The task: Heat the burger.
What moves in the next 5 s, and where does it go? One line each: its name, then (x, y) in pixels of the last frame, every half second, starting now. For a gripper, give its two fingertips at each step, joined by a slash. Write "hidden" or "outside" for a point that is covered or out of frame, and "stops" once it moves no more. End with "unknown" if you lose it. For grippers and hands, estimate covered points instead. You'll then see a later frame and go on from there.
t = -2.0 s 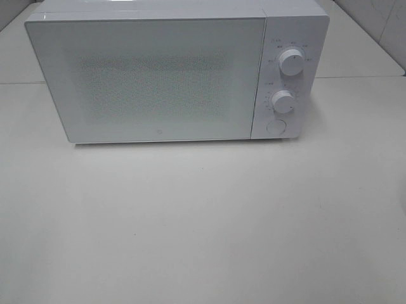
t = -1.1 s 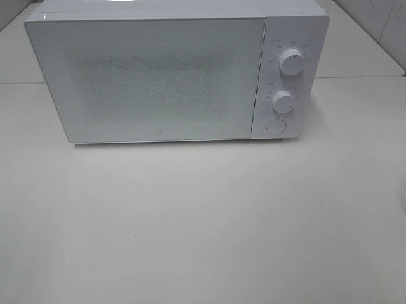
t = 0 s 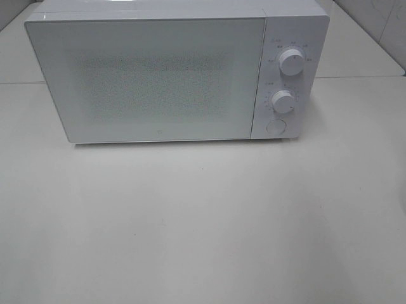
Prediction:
black robot gripper: outside outside (389, 132)/(392, 120) (355, 146)/(358, 135) (321, 160)/(323, 151) (295, 158)/(297, 149) (280, 131)/(284, 123) (298, 138)/(300, 134) (285, 139)/(287, 135) (277, 136)/(278, 133) (269, 134)/(271, 130)

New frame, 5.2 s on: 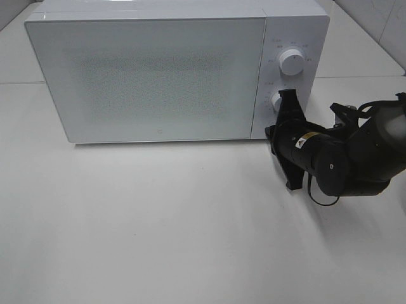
white microwave door: (153, 82) (153, 82) (153, 82) (153, 82) (153, 82) (133, 106) (113, 130) (106, 136) (102, 139) (98, 141) (97, 142)
black robot gripper: (266, 132)/(268, 129) (267, 131)/(269, 128) (268, 129)/(270, 126) (269, 129)/(271, 126) (268, 129)/(270, 126) (269, 129)/(271, 126) (269, 129)/(271, 125) (272, 131)/(274, 128) (275, 134)/(277, 131) (279, 137)/(281, 134) (277, 159)/(282, 144)

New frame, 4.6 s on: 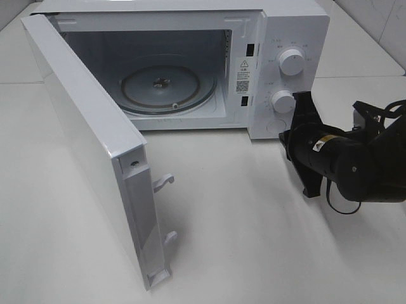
black robot gripper: (280, 137)/(282, 134) (276, 164)/(282, 147) (272, 191)/(282, 159) (318, 185)/(327, 160) (378, 170)/(382, 158) (401, 176)/(402, 168) (398, 190)/(399, 181) (398, 196)/(398, 186) (399, 199)/(399, 189) (398, 203)/(397, 192) (397, 205)/(396, 194)

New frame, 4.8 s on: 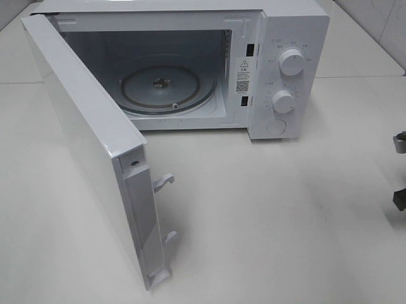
pink plate: hidden hidden hidden (393, 191) (342, 179) (292, 167) (263, 170) (242, 170) (210, 149) (196, 138) (188, 126)
burger: hidden hidden hidden hidden hidden (274, 134) (242, 139) (221, 143) (188, 122) (173, 115) (169, 105)
black robot gripper: (397, 205)/(396, 194) outside outside outside outside (326, 189)/(329, 204) (295, 192)/(298, 207) (273, 190)/(275, 205) (239, 166)/(241, 180) (223, 152)/(226, 166) (215, 138)/(218, 151)

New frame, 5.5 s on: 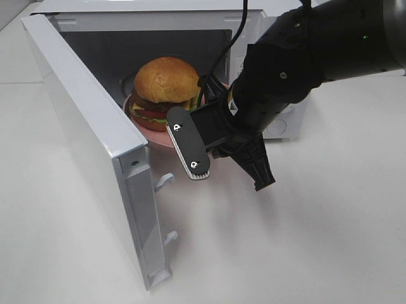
pink plate: (181, 114) (170, 103) (164, 93) (160, 85) (158, 77) (159, 74) (161, 72) (162, 69) (159, 68) (156, 71) (155, 74)
burger: (165, 94) (155, 80) (149, 71) (146, 65) (142, 60) (142, 57) (144, 55) (147, 53) (143, 52) (141, 54) (141, 57)
black robot gripper: (207, 125)/(209, 137) (195, 112)/(198, 123) (187, 101)/(189, 112) (180, 92)/(182, 103) (172, 86)/(174, 96) (170, 82)/(172, 92) (171, 80)/(173, 90) (171, 77)/(173, 87) (168, 77)/(170, 87) (165, 79)/(167, 90) (162, 80)/(166, 94)

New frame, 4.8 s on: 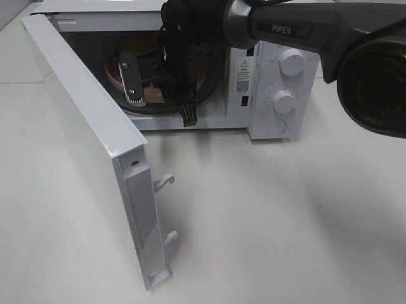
black robot gripper: (163, 82)/(166, 92) (161, 77)/(166, 95) (159, 72)/(166, 98) (159, 68)/(165, 101) (160, 67)/(166, 104) (161, 66)/(167, 106) (167, 69)/(174, 111) (174, 73)/(181, 118) (195, 79)/(204, 126) (228, 91)/(239, 143) (275, 117)/(279, 174)

